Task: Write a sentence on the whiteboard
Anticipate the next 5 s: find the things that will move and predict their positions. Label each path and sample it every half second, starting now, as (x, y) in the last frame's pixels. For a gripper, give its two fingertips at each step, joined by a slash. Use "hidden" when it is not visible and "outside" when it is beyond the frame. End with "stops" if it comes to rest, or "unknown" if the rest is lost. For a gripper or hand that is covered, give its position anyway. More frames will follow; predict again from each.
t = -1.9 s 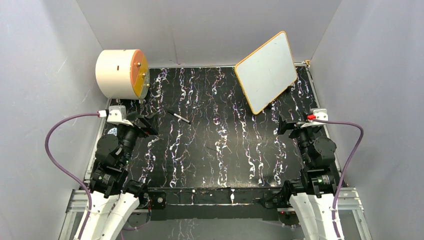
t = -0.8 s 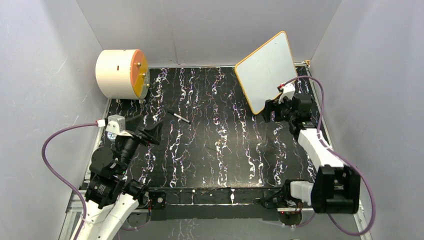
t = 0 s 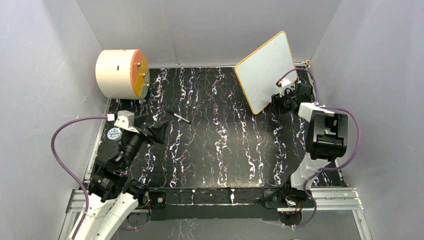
yellow-framed whiteboard: (267, 72) (267, 72) (266, 72) (250, 79) (237, 90) (231, 102) (231, 107) stops
robot's left gripper: (149, 113)/(168, 119) (151, 113)/(171, 119) (152, 113)/(171, 119) (152, 113)/(171, 120) (150, 113)/(170, 119) (145, 112)/(166, 116) (139, 113)/(160, 112) (142, 116)/(162, 112) (153, 117)/(171, 110) (163, 113)/(177, 106) (168, 113)/(176, 110)
robot's right gripper: (269, 108)/(277, 105) (268, 109)/(274, 106) (265, 107)/(267, 105) (250, 114)/(252, 112) (235, 126)/(237, 124) (230, 139)/(232, 138) (229, 145)/(231, 143) (229, 146)/(232, 144) (229, 144)/(239, 139) (237, 135)/(253, 128) (240, 135)/(258, 128)

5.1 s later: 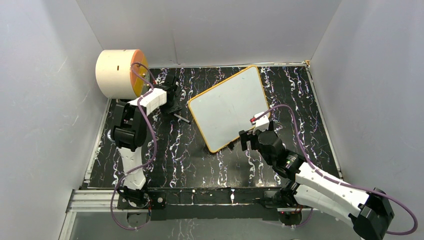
white marker pen: (179, 117) (175, 120) (171, 129) (170, 132) (170, 131) (174, 116) (181, 103) (198, 102) (211, 102) (215, 99) (217, 100)
black marker cap: hidden hidden hidden hidden hidden (170, 107) (175, 90) (192, 88) (204, 89) (208, 87) (208, 90)
robot's left gripper: (169, 115)/(176, 112) (172, 116)/(173, 116) (169, 129)/(172, 128) (169, 133)/(171, 133) (169, 133)/(170, 133) (173, 112)/(174, 112) (180, 100)/(181, 99) (197, 98)/(198, 98) (210, 96)/(210, 96) (216, 96)/(216, 96) (217, 98)/(217, 97)
robot's right gripper: (241, 135)/(259, 128) (242, 134)/(260, 127) (243, 134)/(261, 128) (243, 134)/(261, 127) (240, 136)/(258, 129) (234, 136)/(251, 127) (224, 130)/(239, 119) (217, 122)/(230, 110) (215, 113)/(225, 103) (214, 106)/(221, 100) (218, 101)/(219, 100)

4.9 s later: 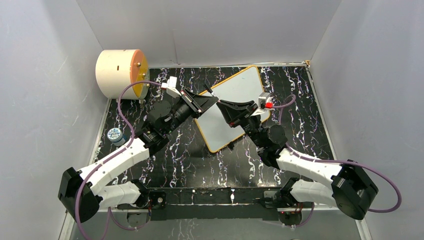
white marker pen: (217, 99) (218, 106) (223, 109) (221, 123) (220, 125) (219, 127) (218, 128) (217, 129) stops
black marker cap: (208, 89) (209, 96) (212, 103) (210, 120) (208, 122) (207, 125) (206, 127) (205, 128) hidden hidden hidden
robot's left gripper: (217, 98)/(217, 97) (208, 104)/(211, 102) (196, 107)/(206, 111) (197, 112)/(206, 124) (202, 117)/(206, 130) (209, 117)/(211, 126) (210, 120)/(211, 127) (210, 126)/(210, 128) stops
robot's right gripper: (218, 101)/(219, 100) (220, 107)/(221, 106) (226, 110)/(227, 109) (224, 124)/(225, 123) (223, 125)/(224, 124) (222, 126)/(223, 125) (220, 127)/(220, 126) (219, 127)/(220, 125) stops

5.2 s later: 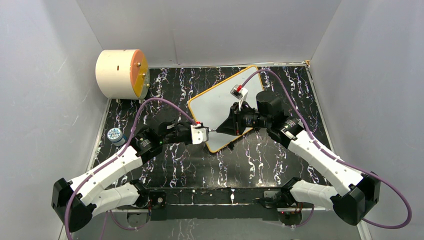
white marker pen: (216, 131) (219, 130) (224, 128) (231, 125) (238, 122) (240, 120) (241, 122) (240, 123) (239, 124) (238, 124) (237, 121)
robot's left gripper: (209, 129)/(209, 130) (209, 128)/(210, 129) (198, 118)/(199, 119) (178, 99)/(179, 100) (170, 104)/(172, 105) (173, 122)/(175, 123) (175, 127)/(177, 127) (173, 127)/(178, 127) (160, 114)/(176, 113) (165, 95)/(180, 95) (183, 95)/(191, 97)
robot's right gripper: (216, 129)/(217, 128) (218, 130)/(219, 129) (228, 128)/(228, 126) (234, 124)/(236, 123) (240, 122)/(242, 121) (242, 122)/(243, 120) (243, 122)/(244, 121) (242, 123)/(244, 122) (241, 124)/(242, 123) (239, 124)/(241, 122) (238, 121)/(240, 119)

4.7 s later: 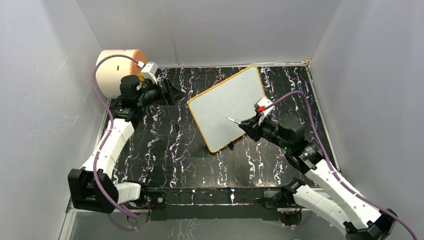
white marker pen: (238, 123) (236, 120) (233, 119) (230, 116) (224, 113) (221, 111) (222, 109) (222, 108) (220, 110) (217, 112) (214, 111)
robot's left gripper: (172, 92)/(185, 93) (188, 97)/(193, 99) (194, 102)/(196, 102) (196, 98)/(196, 99) (194, 100)/(195, 100) (194, 100)/(194, 101) (195, 98)/(196, 100) (192, 101)/(196, 103) (197, 101)/(197, 101) stops
robot's right gripper: (239, 123)/(241, 122) (237, 120)/(239, 119) (235, 120)/(236, 118) (231, 117)/(232, 115) (224, 112)/(226, 110) (220, 110)/(222, 108) (221, 109)/(222, 107) (222, 108)/(224, 106) (221, 108)/(222, 106) (214, 113)/(215, 111) (212, 110)/(214, 108)

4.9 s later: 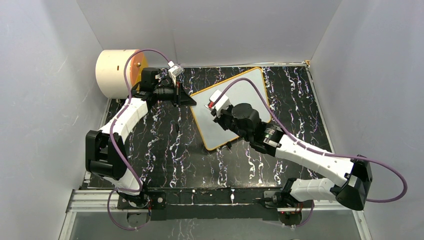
white marker pen: (215, 111) (212, 110) (209, 109) (207, 109) (206, 109) (205, 110) (205, 110) (204, 110) (203, 111) stops
robot's right gripper: (213, 111)/(215, 110) (211, 110)/(213, 109) (209, 109)/(210, 108) (207, 107)/(209, 105) (206, 105)/(208, 104) (206, 106)/(207, 105) (206, 106)/(207, 105) (206, 106)/(207, 105) (205, 109)/(206, 107) (207, 111)/(209, 109) (209, 114)/(210, 113)

